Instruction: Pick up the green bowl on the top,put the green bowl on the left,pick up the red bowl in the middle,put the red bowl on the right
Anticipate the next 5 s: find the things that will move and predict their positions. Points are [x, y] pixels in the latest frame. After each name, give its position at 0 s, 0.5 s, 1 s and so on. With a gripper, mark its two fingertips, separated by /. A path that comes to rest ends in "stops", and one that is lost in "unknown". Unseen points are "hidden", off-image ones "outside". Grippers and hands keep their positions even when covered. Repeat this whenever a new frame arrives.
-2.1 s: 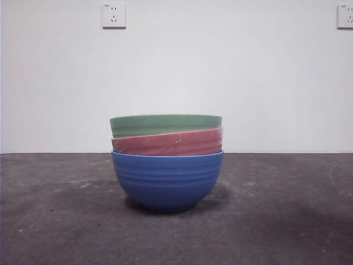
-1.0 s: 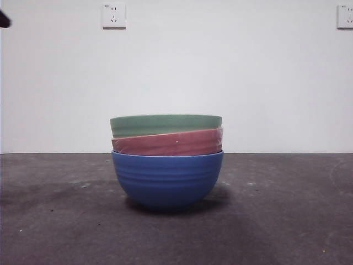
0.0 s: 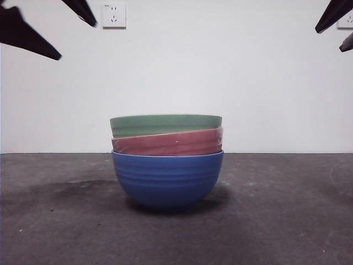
green bowl: [166, 147] [166, 147] [166, 147] [165, 144] [169, 117] [116, 62] [46, 138] [49, 172] [49, 178] stops
left gripper: [60, 57]/[95, 24] [95, 119]/[132, 110] [109, 131]/[129, 127] [116, 129]/[124, 130] [122, 100]/[130, 103] [68, 42]/[77, 42] [0, 116]/[2, 117] [5, 154]/[12, 156] [0, 126]/[22, 127] [0, 35]/[23, 32] [0, 9]/[13, 4]
right gripper: [317, 31]/[341, 50] [319, 33]/[343, 51] [320, 34]/[344, 52] [320, 34]/[344, 52] [321, 35]/[345, 53] [321, 35]/[345, 53] [322, 36]/[346, 54] [320, 34]/[345, 51] [280, 22]/[314, 30] [165, 64]/[186, 78] [135, 142]/[151, 140]

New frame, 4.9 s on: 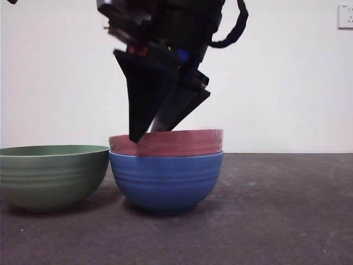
red bowl: [166, 162] [173, 159] [211, 125] [289, 76] [295, 151] [285, 177] stops
left gripper: [0, 8]/[13, 3] [0, 11]/[12, 6] [0, 10]/[13, 5] [0, 8]/[14, 2] [0, 8]/[15, 3] [0, 9]/[13, 3] [0, 10]/[5, 4] outside outside outside outside
right gripper: [134, 141]/[154, 140] [137, 143]/[146, 139] [173, 109]/[181, 106] [249, 63]/[256, 60] [249, 134]/[258, 130] [240, 129]/[255, 128] [273, 2]/[289, 9] [340, 11]/[352, 25] [343, 12]/[352, 26] [343, 13]/[352, 28] [344, 15]/[352, 29]

